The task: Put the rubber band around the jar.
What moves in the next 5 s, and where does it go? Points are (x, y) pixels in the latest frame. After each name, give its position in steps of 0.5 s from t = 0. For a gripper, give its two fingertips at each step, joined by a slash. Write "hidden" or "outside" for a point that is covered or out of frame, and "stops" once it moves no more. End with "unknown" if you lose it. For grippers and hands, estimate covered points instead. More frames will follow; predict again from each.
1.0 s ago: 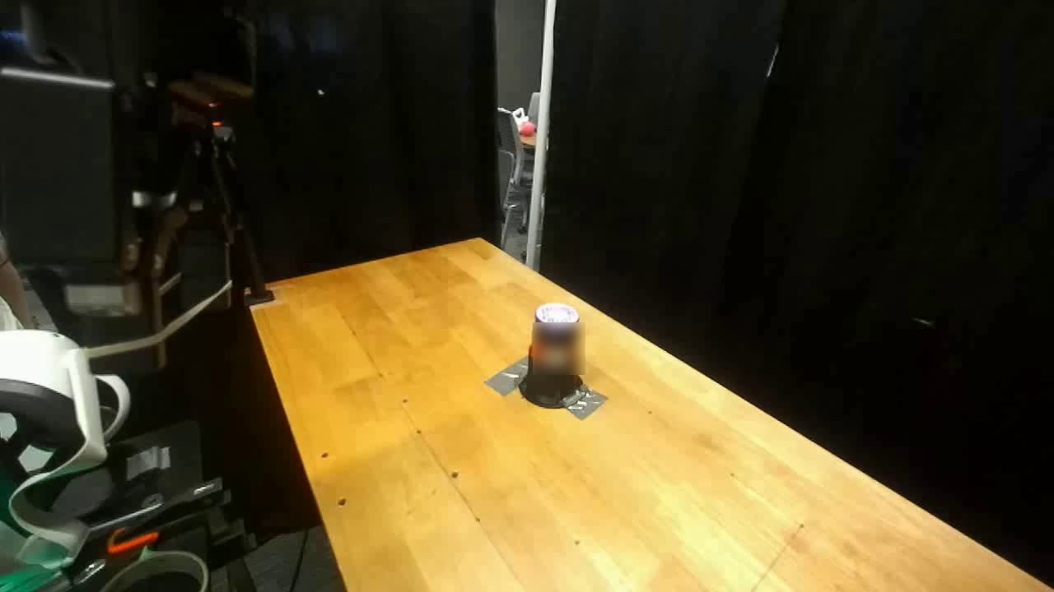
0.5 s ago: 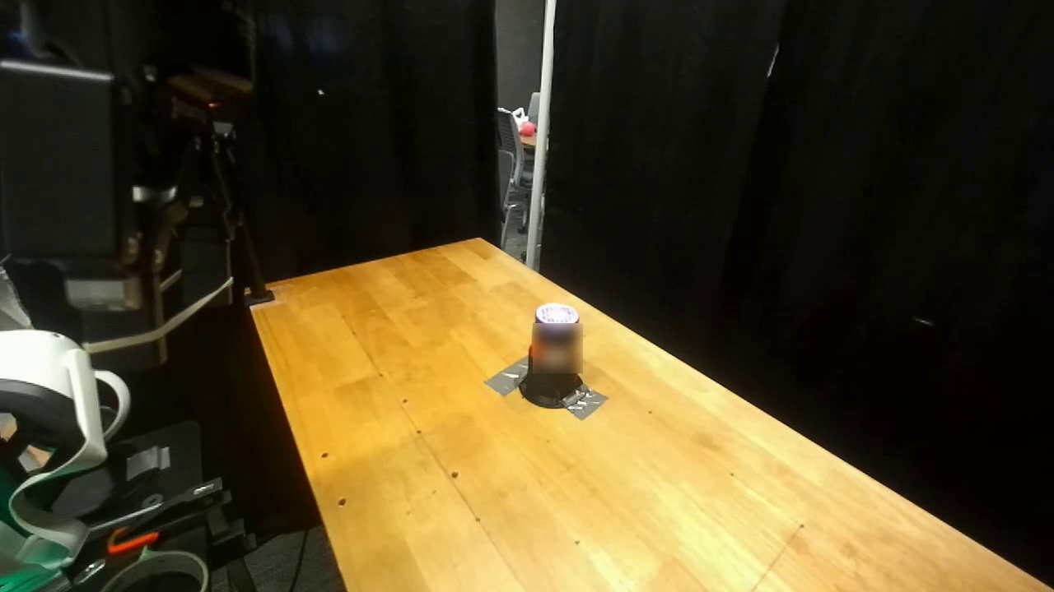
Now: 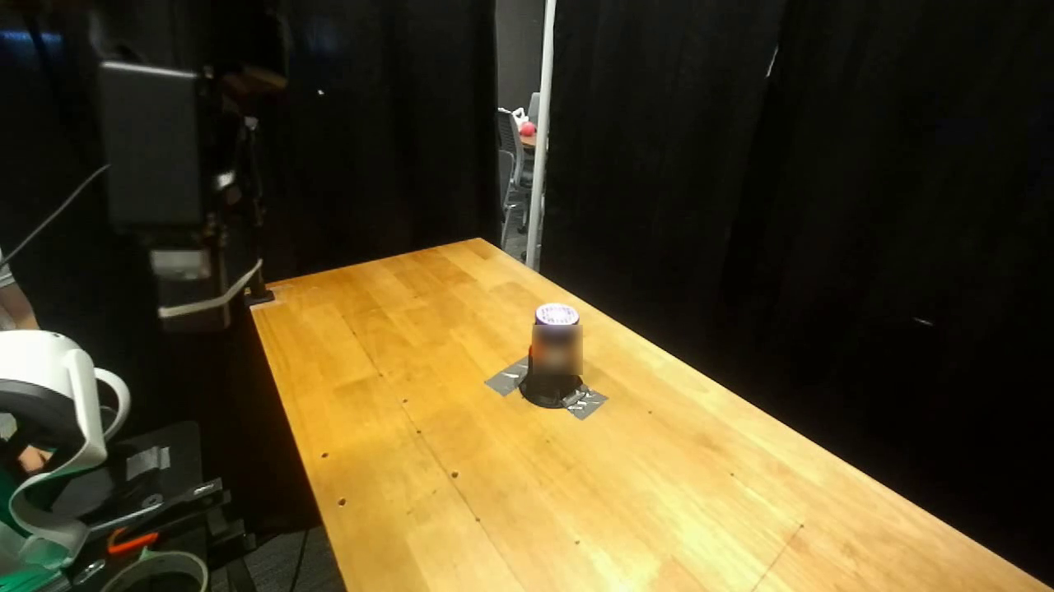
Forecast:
pale rubber band: (214, 293) (399, 248) (482, 251) (519, 272) (549, 290) (570, 305) (576, 324) (559, 327) (547, 327) stops
gripper: (199, 333)/(240, 291) (419, 263)/(388, 251) (505, 266)/(475, 248) (535, 286)/(505, 265) (567, 307)/(537, 284) (588, 319)/(558, 297) (591, 339)/(562, 315) (571, 347)/(545, 320) (556, 346)/(533, 320) (542, 362)/(520, 335) (528, 357)/(520, 344)

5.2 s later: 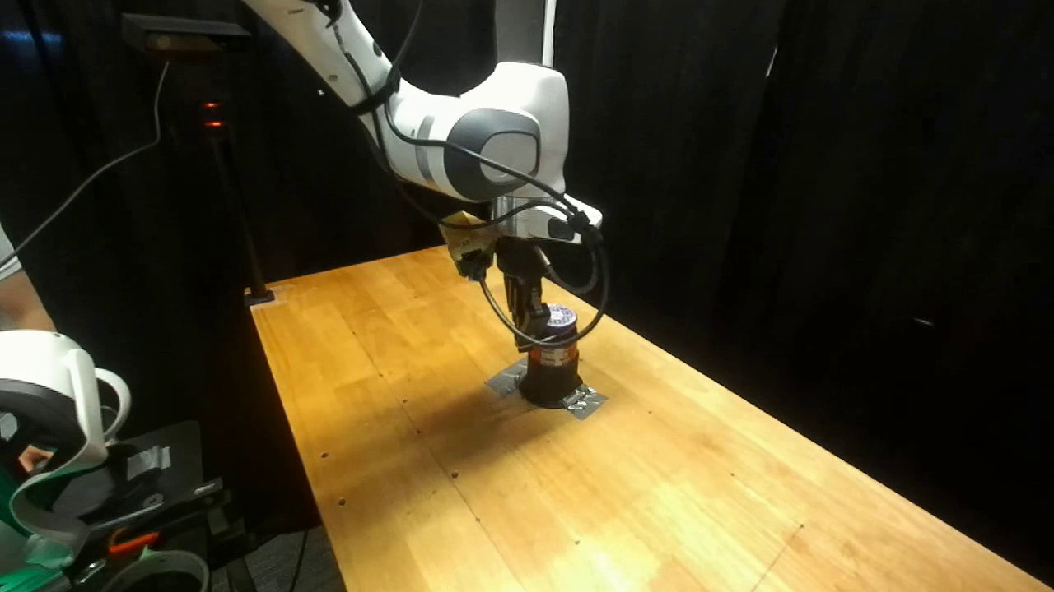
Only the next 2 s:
gripper: (525, 351)/(522, 345) (531, 354)/(529, 348) (541, 353)/(539, 346) (531, 338)/(530, 331) (524, 325)/(522, 318)

